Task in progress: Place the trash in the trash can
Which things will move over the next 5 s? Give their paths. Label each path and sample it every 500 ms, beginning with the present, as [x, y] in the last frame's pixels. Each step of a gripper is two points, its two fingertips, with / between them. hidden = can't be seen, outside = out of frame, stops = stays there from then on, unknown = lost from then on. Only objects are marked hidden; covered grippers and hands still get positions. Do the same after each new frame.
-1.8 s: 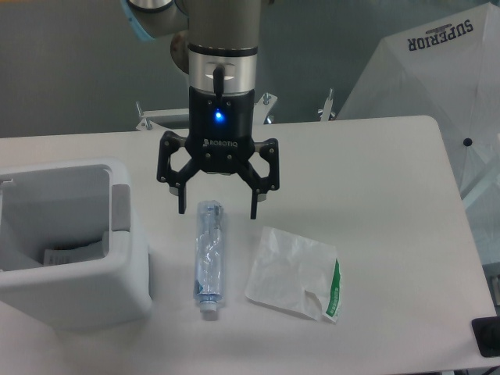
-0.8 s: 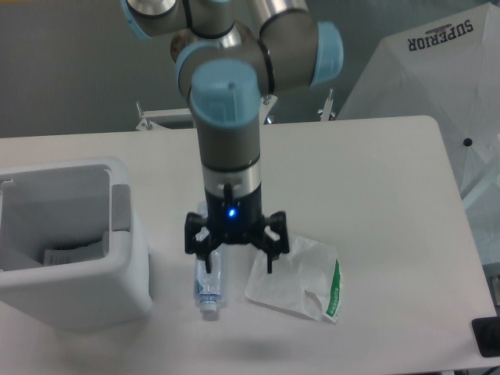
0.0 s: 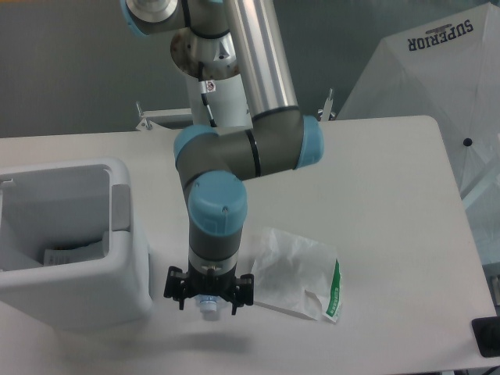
clear plastic bottle: [209, 257] [209, 257] [209, 257] [209, 257] [209, 257] [209, 257] [214, 259] [242, 254] [229, 241] [172, 228] [101, 220]
gripper: [230, 309]/[182, 304] [229, 314]/[183, 311] [237, 319]/[193, 316] [232, 316]/[188, 314] [223, 314]/[188, 311] [215, 314]/[196, 312] [213, 316]/[199, 315] [250, 310]/[236, 310] [297, 301]/[277, 301] [222, 272]/[198, 271] [93, 255]/[66, 252]

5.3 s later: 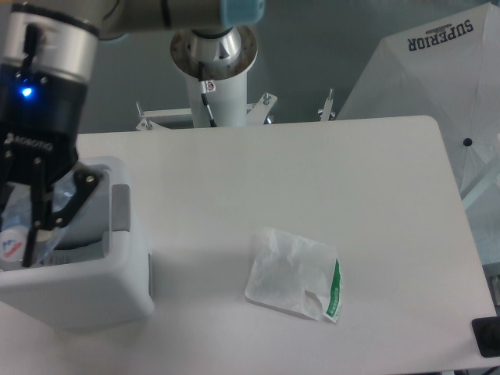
clear plastic bottle: [36, 222] [54, 249] [73, 251] stops
white plastic bag with green stripe: [295, 274] [295, 274] [295, 274] [295, 274] [295, 274] [295, 274] [295, 274] [295, 274] [295, 274] [295, 274] [307, 268]
gripper: [21, 258]/outside [28, 278]/outside [116, 268]/[40, 258] [317, 265]/[258, 281] [347, 249]/[302, 270] [365, 253]/[327, 275] [362, 263]/[327, 285] [358, 276]/[324, 298] [344, 282]/[308, 303] [341, 287]/[314, 303] [330, 296]/[329, 297]

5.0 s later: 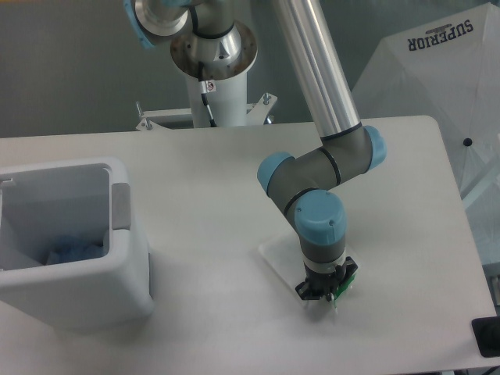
white plastic bag with green stripe: [307, 268] [300, 250] [278, 215] [224, 174] [123, 158] [71, 182] [41, 210] [43, 213] [50, 206] [42, 193] [44, 203]
gripper: [330, 296]/[329, 297] [329, 289]/[329, 289] [304, 258]/[304, 258] [261, 193]/[261, 193] [135, 183]/[135, 183] [28, 207]/[28, 207] outside [11, 235]/[11, 235] [17, 222]/[17, 222] [37, 222]/[37, 222] [57, 242]/[52, 242]

